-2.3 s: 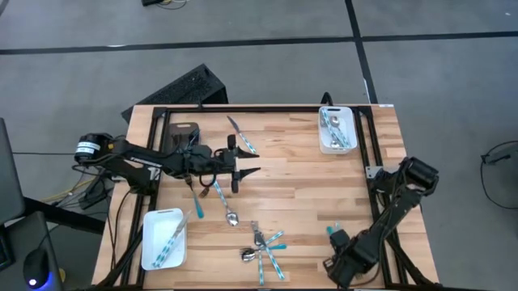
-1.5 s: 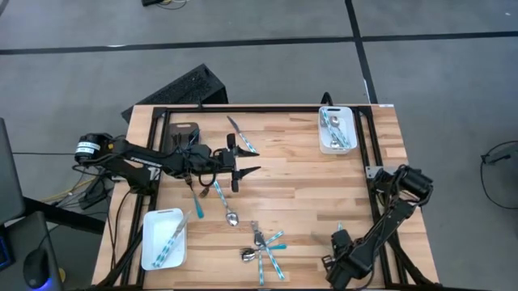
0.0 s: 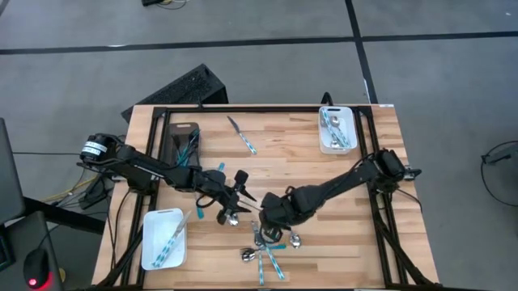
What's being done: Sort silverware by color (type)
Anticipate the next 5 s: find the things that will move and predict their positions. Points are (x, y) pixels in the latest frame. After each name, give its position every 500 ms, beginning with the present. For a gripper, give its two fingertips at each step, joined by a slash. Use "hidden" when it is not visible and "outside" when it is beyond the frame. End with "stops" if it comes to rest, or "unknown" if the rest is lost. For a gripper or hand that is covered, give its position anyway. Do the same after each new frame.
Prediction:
fork with solid teal handle: (254, 208) (240, 200) (226, 193) (192, 155) (186, 150) stops
spoon with patterned teal handle: (290, 226) (290, 226) (290, 226) (290, 226) (290, 226) (290, 226) (290, 226) (290, 226) (290, 226) (292, 224) (296, 213)
robot's left gripper: (256, 201)/(252, 210) (253, 202)/(253, 203) (223, 175)/(223, 176) (185, 146)/(185, 146) (177, 144)/(179, 145) (180, 144)/(190, 148) (209, 164)/(215, 173) (216, 168)/(222, 176) (221, 162)/(226, 171) stops
robot's right gripper: (276, 216)/(276, 216) (273, 205)/(273, 204) (276, 179)/(277, 176) (284, 160)/(285, 157) (285, 151)/(287, 148) (283, 156)/(284, 153) (271, 195)/(273, 192) (287, 211)/(290, 208) (288, 227)/(293, 221) (290, 227)/(294, 223) (307, 206)/(307, 206)

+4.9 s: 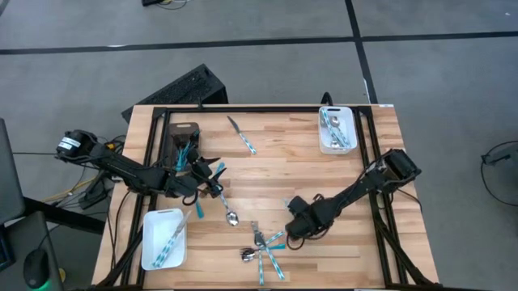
spoon with patterned teal handle: (295, 221) (301, 181) (302, 177) (308, 161) (316, 140) (323, 124) (328, 127) (333, 130) stops
robot's right gripper: (303, 213)/(304, 212) (315, 158)/(315, 158) (302, 170)/(304, 166) (300, 180)/(302, 175) (298, 162)/(299, 162) (325, 117)/(325, 116) (334, 129)/(338, 127) (301, 130)/(308, 126) (265, 139)/(270, 135) (247, 152)/(252, 147) (256, 152)/(257, 151)

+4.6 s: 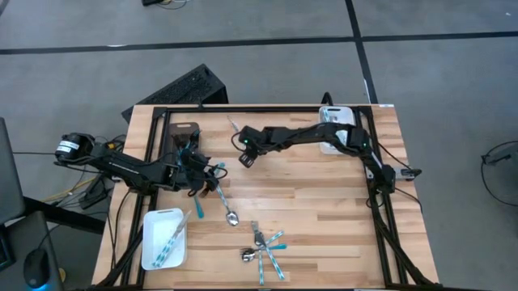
knife with patterned teal handle: (241, 134) (237, 145) (232, 149) (227, 149) (231, 151) (231, 153) (229, 154) (221, 155) (210, 164) hidden hidden
robot's left gripper: (212, 158)/(218, 165) (212, 159)/(218, 165) (210, 164)/(216, 170) (221, 160)/(226, 167) (227, 157)/(232, 164) (229, 148)/(234, 155) (233, 152)/(233, 152) (233, 154)/(233, 154) (229, 166)/(229, 166) (217, 174)/(217, 174) (197, 188)/(197, 188)
robot's right gripper: (248, 153)/(253, 148) (255, 153)/(256, 152) (255, 164)/(256, 162) (245, 164)/(246, 162) (247, 166)/(249, 164) (247, 165)/(249, 163) (248, 166)/(250, 164) (247, 169)/(249, 166) (252, 162)/(254, 160) stops

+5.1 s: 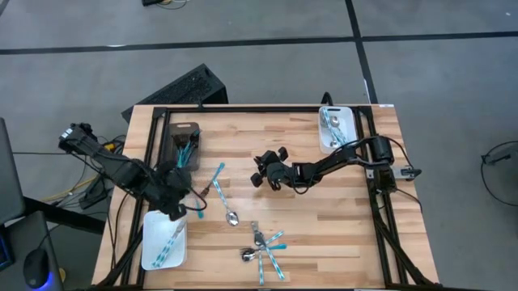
knife with patterned teal handle: hidden hidden (168, 220) (169, 239) (171, 252) stops
white plastic bin: (163, 239) (162, 251) (162, 255) stops
knife with patterned teal handle: (172, 239) (172, 251) (172, 256) stops
robot's left gripper: (191, 190)/(191, 190) (177, 203)/(177, 203) (176, 206)/(176, 206) (169, 233)/(169, 233) (167, 237)/(168, 239) (172, 213)/(175, 220) (213, 205)/(213, 213) (222, 183)/(224, 190) (219, 179)/(222, 186) (215, 176)/(219, 182) (214, 177)/(217, 183)
robot's right gripper: (254, 159)/(256, 157) (254, 159)/(256, 157) (254, 159)/(256, 157) (253, 161)/(255, 159) (252, 164)/(254, 162) (254, 166)/(256, 164) (278, 177)/(280, 175) (283, 183)/(285, 181) (259, 193)/(263, 189) (226, 208)/(230, 197) (232, 206)/(236, 196)

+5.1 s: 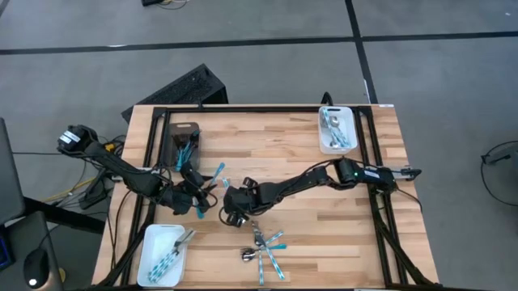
spoon with patterned teal handle: (235, 200) (244, 203) (247, 200) hidden (252, 203) (252, 203) hidden hidden hidden (243, 216) (246, 197)
robot's left gripper: (214, 178)/(217, 184) (219, 184)/(221, 191) (228, 193)/(228, 200) (239, 199)/(238, 207) (240, 189)/(240, 193) (239, 184)/(240, 191) (238, 183)/(239, 190) (244, 196)/(243, 203) (241, 195)/(240, 204) (239, 198)/(239, 200) (241, 179)/(242, 180)
robot's right gripper: (235, 205)/(239, 197) (249, 205)/(250, 205) (249, 201)/(249, 200) (247, 199)/(247, 198) (250, 198)/(250, 198) (257, 205)/(259, 199) (261, 211)/(263, 205) (260, 208)/(260, 208) (257, 204)/(257, 203) (256, 203)/(256, 203) (268, 180)/(271, 173)

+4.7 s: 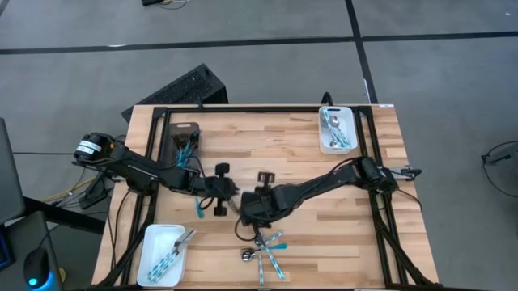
spoon with patterned teal handle: (243, 216) (247, 185) (249, 175) (255, 170) (289, 144) (319, 128) (329, 129) stops
robot's left gripper: (240, 192)/(240, 193) (243, 176)/(244, 177) (241, 182)/(241, 184) (241, 182)/(241, 185) (240, 171)/(241, 180) (239, 173)/(240, 182) (236, 175)/(239, 183) (232, 173)/(234, 181) (212, 173)/(216, 181) (211, 176)/(213, 180) (219, 176)/(219, 176)
robot's right gripper: (257, 197)/(257, 193) (268, 182)/(273, 175) (244, 181)/(248, 174) (244, 179)/(245, 178) (280, 146)/(281, 146) (322, 127)/(322, 127) (337, 127)/(339, 125) (332, 135)/(341, 129) (296, 141)/(305, 134) (290, 152)/(299, 145) (290, 151)/(300, 144)

